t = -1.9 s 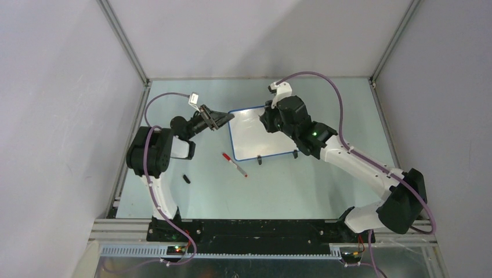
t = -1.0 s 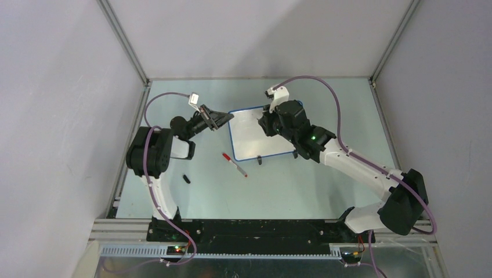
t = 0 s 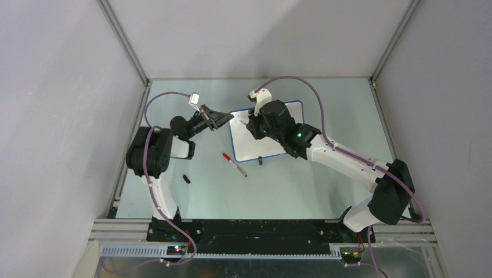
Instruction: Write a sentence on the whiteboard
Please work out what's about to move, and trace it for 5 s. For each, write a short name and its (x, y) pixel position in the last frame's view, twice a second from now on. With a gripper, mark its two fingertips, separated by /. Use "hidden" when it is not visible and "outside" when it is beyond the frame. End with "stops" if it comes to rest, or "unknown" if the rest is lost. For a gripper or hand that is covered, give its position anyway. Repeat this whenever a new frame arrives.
robot's right gripper: (249, 125)/(250, 125) (247, 124)/(248, 123) (243, 124)/(244, 123) (243, 124)/(244, 124) (240, 117)/(241, 116) stops

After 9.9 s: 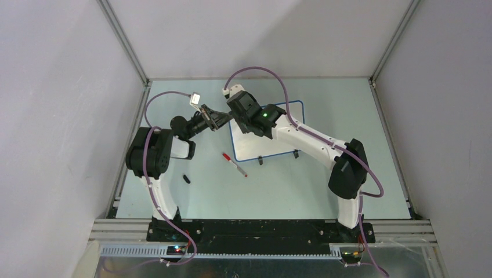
robot's right gripper: (246, 123)/(247, 122) (248, 123)/(249, 122) (249, 122)/(250, 121) (251, 118)/(252, 117) (247, 119)/(248, 118) (247, 120)/(248, 119) (256, 115)/(257, 115) (256, 116)/(257, 115) (255, 118)/(256, 118) stops

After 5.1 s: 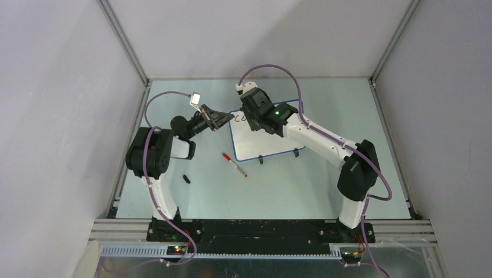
robot's right gripper: (255, 121)/(256, 121) (255, 121)/(256, 121) (257, 121)/(258, 120) (258, 115)/(259, 114) (258, 116)/(259, 115) (260, 120)/(261, 119) (263, 121)/(264, 121) (264, 117)/(265, 116) (267, 114)/(268, 114) stops

